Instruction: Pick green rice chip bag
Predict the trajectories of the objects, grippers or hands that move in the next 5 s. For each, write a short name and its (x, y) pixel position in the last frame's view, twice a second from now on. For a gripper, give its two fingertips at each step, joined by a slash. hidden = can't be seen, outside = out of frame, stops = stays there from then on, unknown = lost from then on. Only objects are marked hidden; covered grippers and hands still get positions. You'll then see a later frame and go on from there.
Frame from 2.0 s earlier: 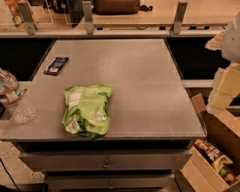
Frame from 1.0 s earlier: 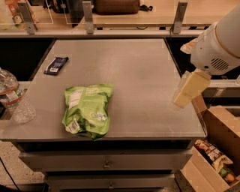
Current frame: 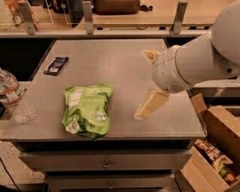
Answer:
green rice chip bag: (87, 110) (87, 110) (87, 110) (87, 110) (87, 110) (87, 110) (86, 111) (84, 109) (81, 106) (78, 101) (77, 99)
robot gripper: (142, 52)/(137, 117) (140, 53)/(135, 118) (131, 55)/(128, 121) (118, 61)/(120, 127) (109, 67)/(116, 132) (102, 71)/(111, 135) (95, 73)/(106, 136) (93, 78)/(102, 132) (92, 88)/(98, 123) (92, 99)/(94, 111) (94, 101)/(94, 105)

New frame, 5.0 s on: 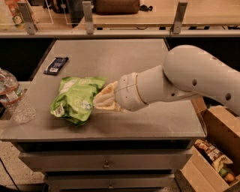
robot gripper: (94, 101)/(94, 105) (97, 96)/(97, 101) (100, 90)/(100, 95) (98, 88)/(102, 106) (94, 76)/(109, 135) (85, 76)/(102, 140) (75, 76)/(95, 144) (72, 74)/(89, 140) (71, 73)/(87, 136) (70, 73)/(85, 133) (71, 78)/(82, 129)

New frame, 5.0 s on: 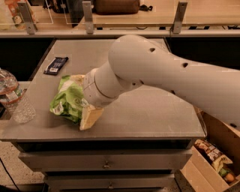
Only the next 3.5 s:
green rice chip bag: (76, 98) (74, 95) (73, 93) (74, 89) (80, 86) (87, 80) (92, 75) (94, 72)
robot gripper: (71, 78)/(82, 129) (70, 85)/(79, 122) (70, 93)/(76, 116) (74, 91)/(77, 107) (82, 85)/(84, 101) (90, 78)/(90, 92) (96, 72)/(95, 86) (99, 68)/(97, 82)

